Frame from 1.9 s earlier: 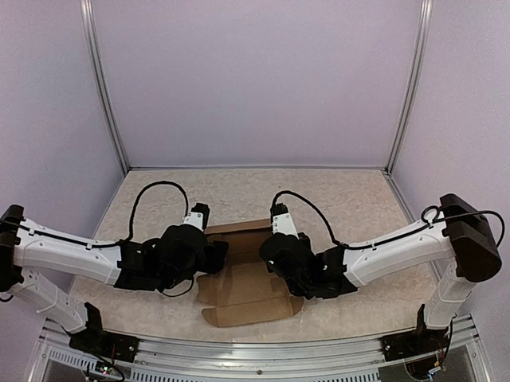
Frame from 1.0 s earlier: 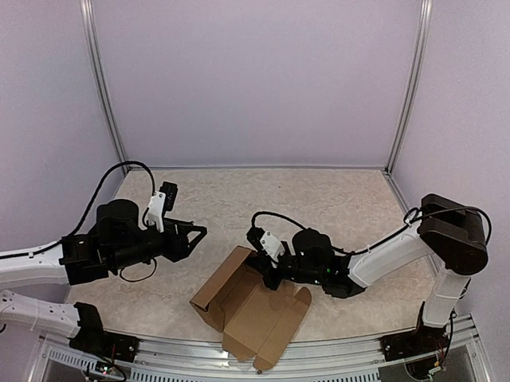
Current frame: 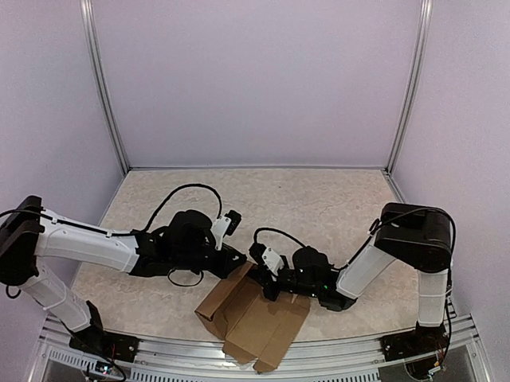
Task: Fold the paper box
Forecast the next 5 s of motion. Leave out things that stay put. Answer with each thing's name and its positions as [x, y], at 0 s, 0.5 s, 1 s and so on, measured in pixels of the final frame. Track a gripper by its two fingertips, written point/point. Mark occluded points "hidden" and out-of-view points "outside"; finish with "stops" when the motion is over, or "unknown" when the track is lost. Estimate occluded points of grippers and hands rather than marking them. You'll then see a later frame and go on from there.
brown cardboard box: [253, 314] [253, 314] [253, 313] [253, 312] [253, 312] [254, 313] [255, 312] [257, 311] [270, 311] [295, 310] [309, 303]
robot's left gripper: [245, 260]/[246, 260] [254, 262]/[254, 263] [256, 267]/[258, 268] [221, 227]/[229, 228] [232, 265]/[234, 265] [243, 273]/[245, 274] [244, 273]/[246, 273] [229, 254]/[235, 255] [197, 232]/[204, 233] [179, 218]/[186, 220] [186, 232]/[193, 234]
robot's right gripper: [246, 271]/[246, 271] [248, 271]/[250, 269] [251, 268]/[252, 268] [250, 271]/[250, 270] [249, 271]/[250, 271] [250, 270]/[251, 269] [253, 269]/[253, 269] [250, 268]/[251, 268] [251, 264]/[251, 263] [271, 264]/[271, 263] [285, 271]/[285, 271]

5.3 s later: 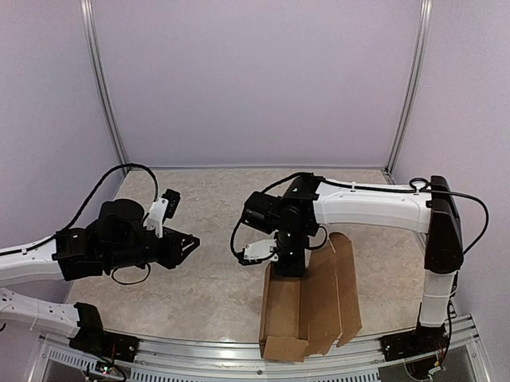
brown cardboard box: [309, 297] [307, 293] [305, 291] [306, 291] [306, 291] [306, 291] [306, 291] [308, 289] [315, 278] [285, 265] [262, 250]
robot's left gripper: [191, 239]/[198, 242] [194, 243]/[201, 245] [193, 243]/[202, 247] [194, 241]/[211, 249] [240, 237]/[257, 254] [269, 253]/[281, 270] [276, 264]/[283, 274] [278, 272]/[282, 278] [277, 272]/[278, 272] [239, 272]/[240, 273] [221, 268]/[222, 268]
robot's right gripper: [285, 273]/[285, 272] [286, 275]/[286, 274] [284, 278]/[280, 263] [282, 254]/[283, 230] [321, 227]/[341, 195] [334, 232]/[360, 211] [335, 236]/[361, 218] [342, 227]/[368, 211] [340, 230]/[366, 215] [335, 231]/[360, 218] [319, 255]/[337, 252]

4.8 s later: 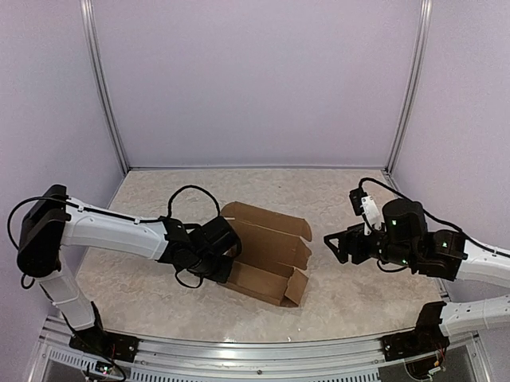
robot's left gripper: [221, 271]/[222, 271] [221, 269]/[222, 269] [223, 271]/[224, 271] [225, 272]/[226, 272] [224, 272]/[224, 272] [224, 277]/[230, 277] [221, 275]/[234, 276] [215, 265]/[236, 267] [203, 269]/[230, 272] [188, 260]/[217, 263] [180, 256]/[209, 261]
robot's right gripper: [326, 238]/[348, 230] [310, 261]/[325, 263] [296, 266]/[307, 271] [285, 264]/[293, 267] [281, 269]/[291, 270] [285, 274]/[293, 274] [294, 275]/[294, 275] [292, 270]/[292, 270] [300, 272]/[300, 272] [298, 272]/[302, 271] [293, 268]/[306, 266]

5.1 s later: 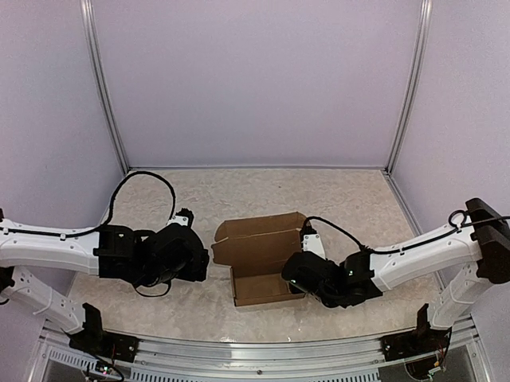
robot's right gripper: [290, 268]/[307, 265] [287, 270]/[307, 268] [290, 276]/[302, 274] [292, 276]/[293, 276] [291, 277]/[296, 275] [285, 273]/[300, 270] [286, 260]/[310, 256] [300, 248]/[325, 239] [300, 244]/[315, 238] [294, 236]/[302, 231] [292, 238]/[293, 237]

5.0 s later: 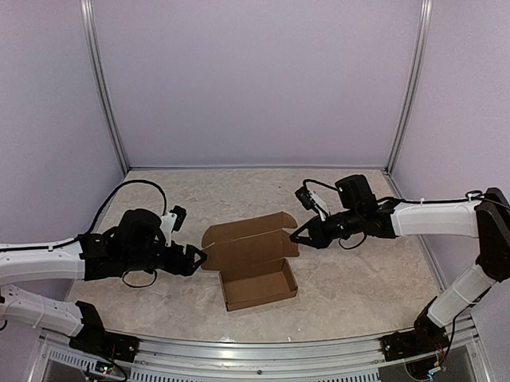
brown cardboard box: [252, 261] [250, 257] [252, 257] [252, 258] [253, 257] [252, 254] [252, 251] [259, 252] [264, 258] [267, 267] [269, 281]
robot's left gripper: [183, 250]/[205, 256] [182, 241]/[204, 249] [195, 234]/[208, 240] [202, 236]/[213, 242] [209, 233]/[213, 236] [212, 236]/[213, 236] [214, 234]/[214, 234] [224, 240]/[224, 240] [230, 246]/[230, 246] [233, 261]/[233, 261] [235, 279]/[235, 279]
robot's right gripper: [292, 238]/[293, 237] [293, 237]/[293, 237] [296, 240]/[296, 240] [296, 241]/[296, 241] [297, 241]/[297, 241] [297, 239]/[297, 239] [292, 237]/[292, 237] [290, 238]/[290, 238] [295, 245]/[295, 245] [299, 261]/[299, 261] [305, 272]/[305, 272]

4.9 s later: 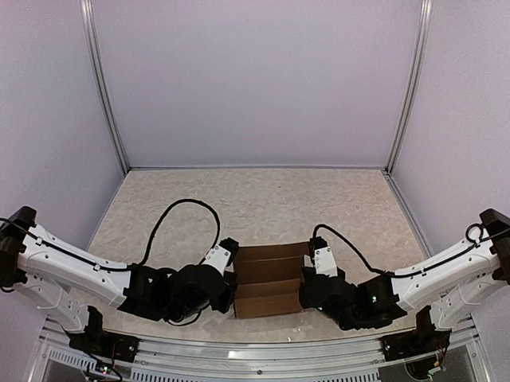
brown cardboard box: [269, 280] [270, 285] [268, 279] [267, 272] [267, 270] [268, 269] [269, 268] [270, 269] [273, 271] stops
robot's left gripper: [235, 276]/[235, 276] [236, 280]/[236, 280] [232, 275]/[233, 275] [233, 270]/[233, 270] [231, 270]/[232, 270] [231, 269]/[231, 269] [234, 270]/[234, 271] [237, 273]/[237, 273] [240, 273]/[241, 273] [226, 269]/[254, 275] [209, 268]/[249, 278]
robot's right gripper: [303, 271]/[303, 271] [307, 275]/[307, 275] [303, 277]/[303, 277] [297, 267]/[297, 267] [286, 274]/[303, 269] [291, 277]/[316, 265] [322, 229]/[340, 220] [286, 228]/[286, 228] [271, 244]/[271, 244] [272, 257]/[272, 257] [271, 258]/[271, 258]

